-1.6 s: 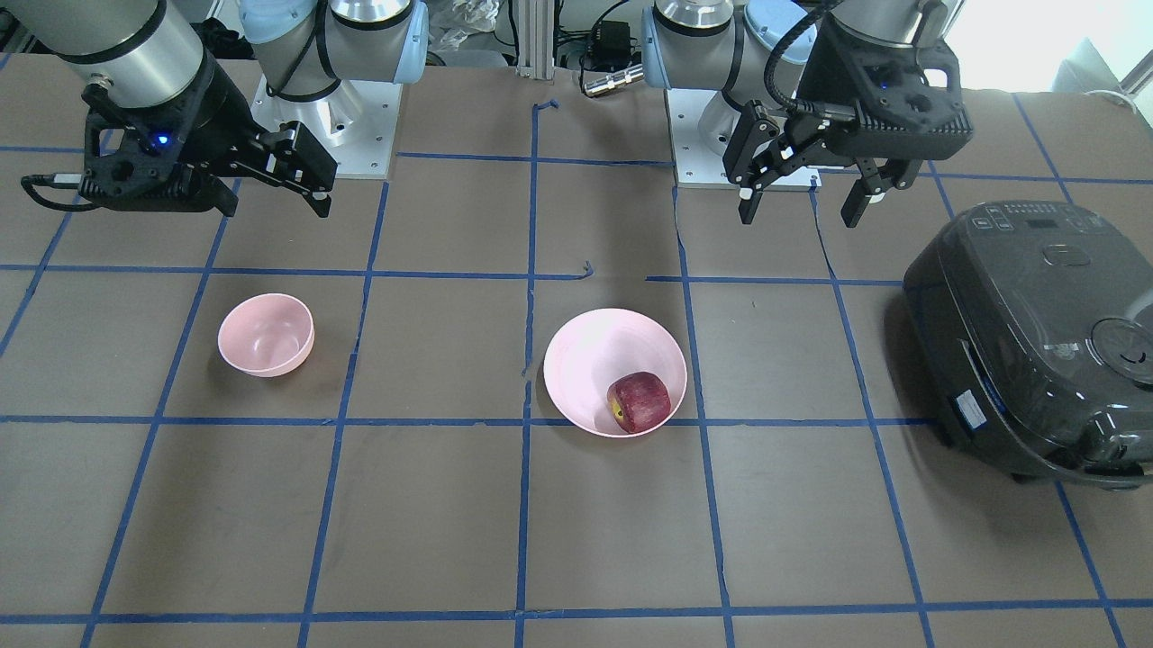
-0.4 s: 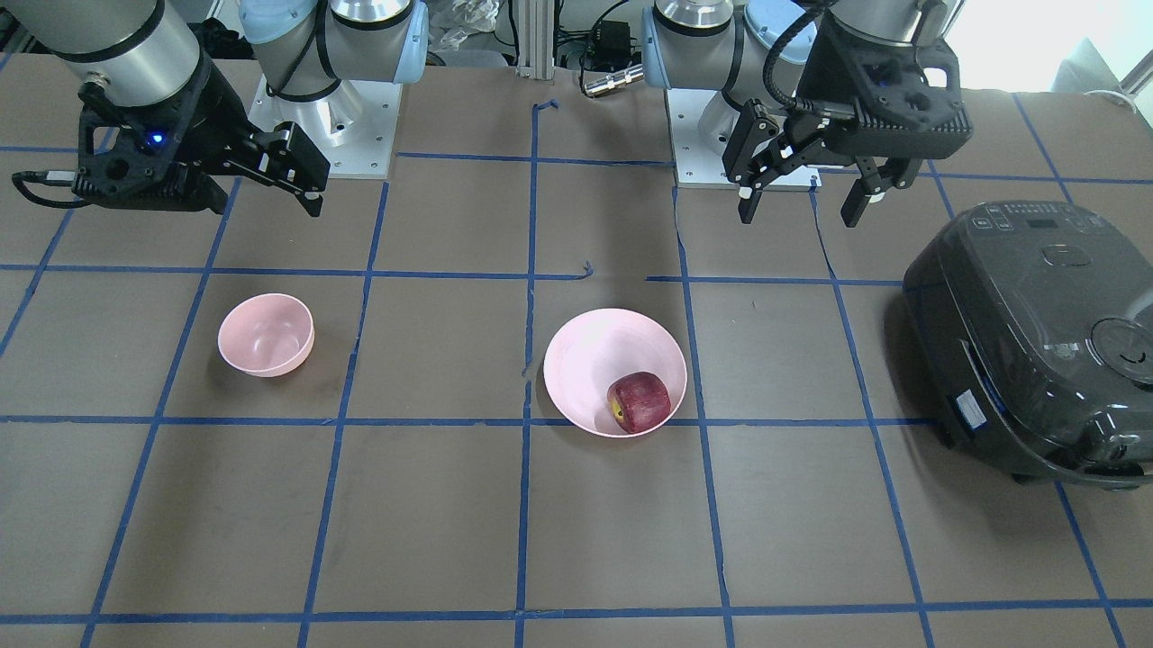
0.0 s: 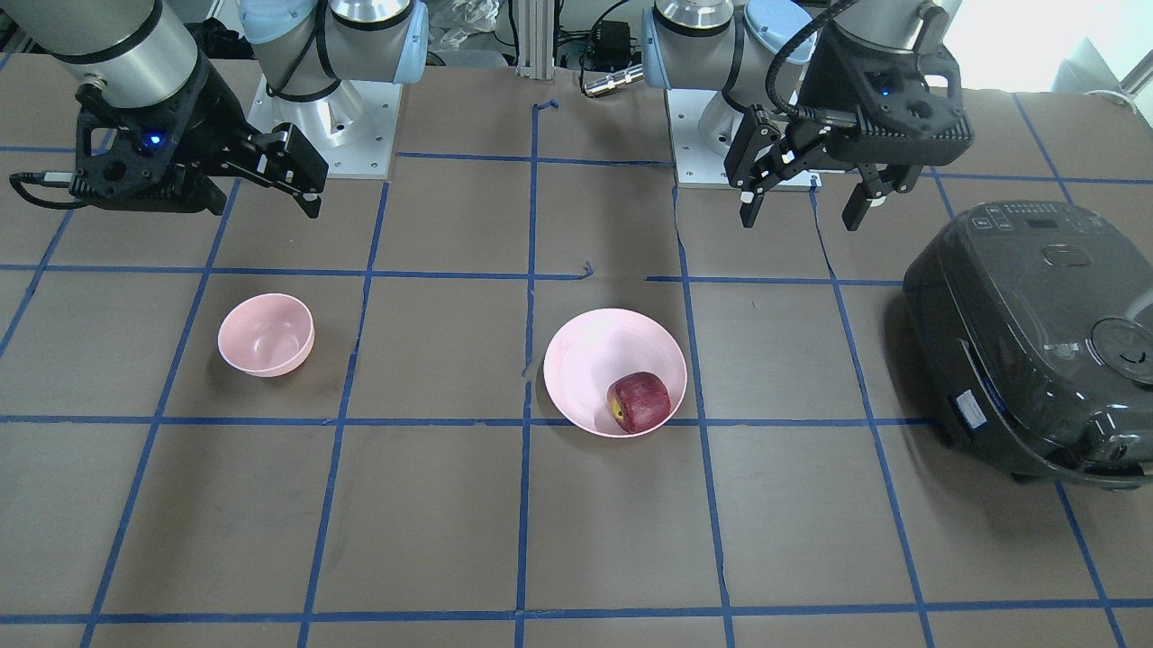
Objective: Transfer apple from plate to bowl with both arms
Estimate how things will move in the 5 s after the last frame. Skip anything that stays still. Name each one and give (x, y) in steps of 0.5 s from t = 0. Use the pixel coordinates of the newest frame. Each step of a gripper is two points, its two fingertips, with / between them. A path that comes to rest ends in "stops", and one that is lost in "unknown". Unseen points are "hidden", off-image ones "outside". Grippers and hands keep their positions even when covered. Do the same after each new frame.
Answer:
red apple: (638, 401) (638, 401) (638, 401) (638, 401) (638, 401) (638, 401) (638, 401) (637, 401) (630, 388) (622, 374) (615, 361)
small pink bowl: (265, 335) (265, 335) (265, 335) (265, 335) (265, 335) (265, 335) (265, 335) (265, 335) (266, 340) (266, 345) (283, 350)
robot's left gripper: (842, 226)/(748, 224) (842, 226)/(749, 224) (842, 225)/(749, 223) (835, 236)/(744, 237) (765, 305)/(696, 329) (686, 359)/(628, 387) (668, 381)/(612, 409) (661, 393)/(611, 419) (658, 397)/(614, 417) (652, 378)/(602, 397) (640, 345)/(586, 363)
robot's right gripper: (313, 210)/(227, 207) (310, 211)/(224, 208) (308, 212)/(221, 210) (307, 214)/(221, 212) (267, 236)/(183, 233) (179, 323)/(100, 323) (193, 351)/(123, 356) (251, 343)/(189, 353) (275, 335)/(219, 346) (249, 349)/(231, 352) (245, 363)/(243, 364)

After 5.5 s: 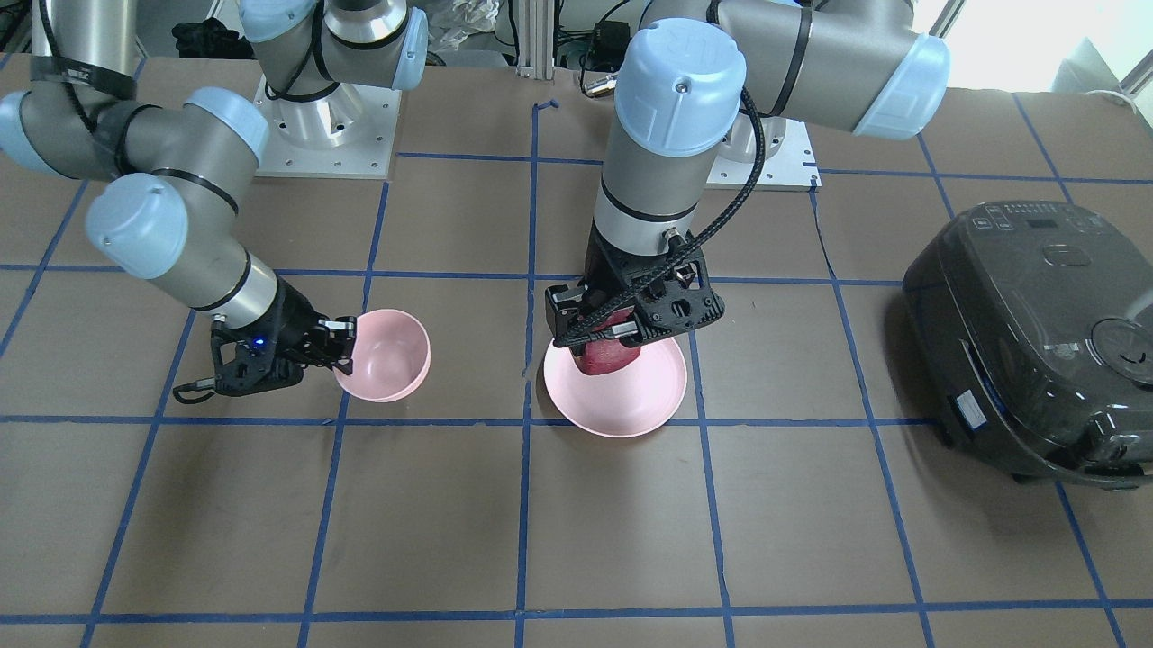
red apple: (607, 346) (598, 349) (588, 348) (540, 344) (474, 338) (447, 343) (440, 352) stops
small pink bowl: (382, 355) (419, 352) (427, 350) stops
robot's left gripper: (632, 333)/(577, 350) (622, 336)/(571, 358) (604, 336)/(557, 363) (559, 331)/(517, 363) (473, 323)/(434, 355) (458, 320)/(421, 352) (452, 334)/(417, 365) (454, 338)/(419, 368) (470, 335)/(413, 371) (562, 302)/(481, 321) (734, 244)/(640, 250)
robot's right gripper: (348, 367)/(345, 367) (391, 361)/(388, 361) (397, 362)/(372, 367) (333, 369)/(261, 373) (239, 332)/(156, 330) (225, 317)/(139, 313) (192, 309)/(100, 300) (181, 294)/(86, 284) (188, 273)/(91, 263) (247, 252)/(156, 252) (316, 232)/(232, 230)

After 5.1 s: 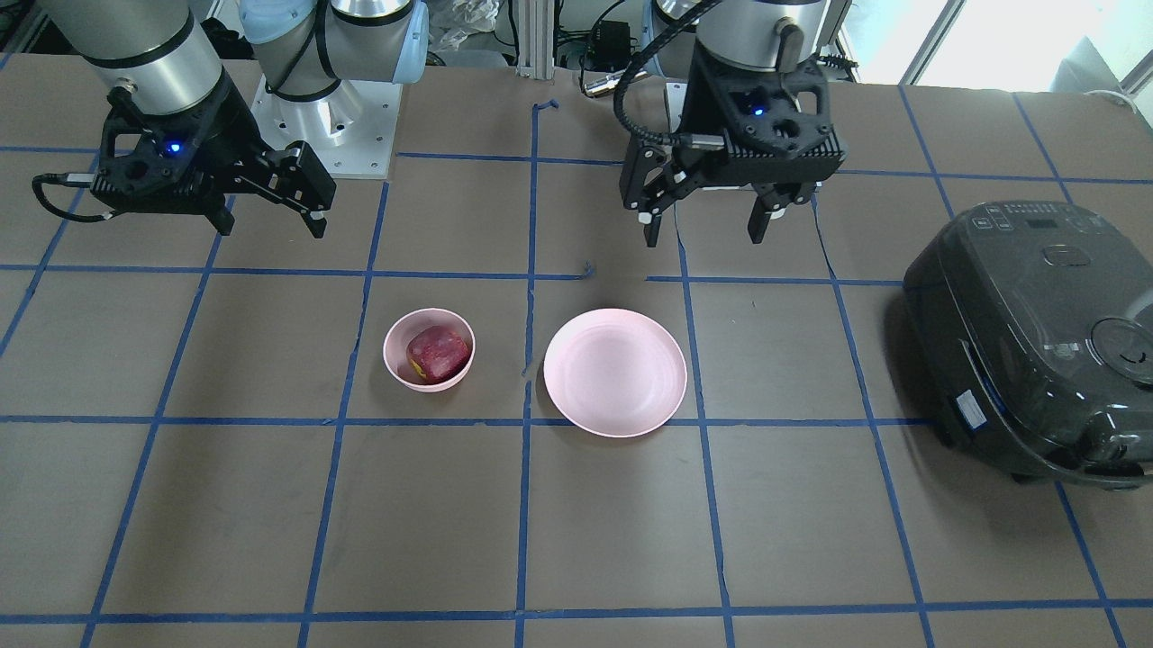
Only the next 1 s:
robot's left gripper: (747, 238)/(652, 242) (798, 212)/(706, 211) (809, 220)/(719, 219)
robot's right gripper: (318, 231)/(234, 229) (312, 222)/(226, 218) (308, 215)/(221, 210)

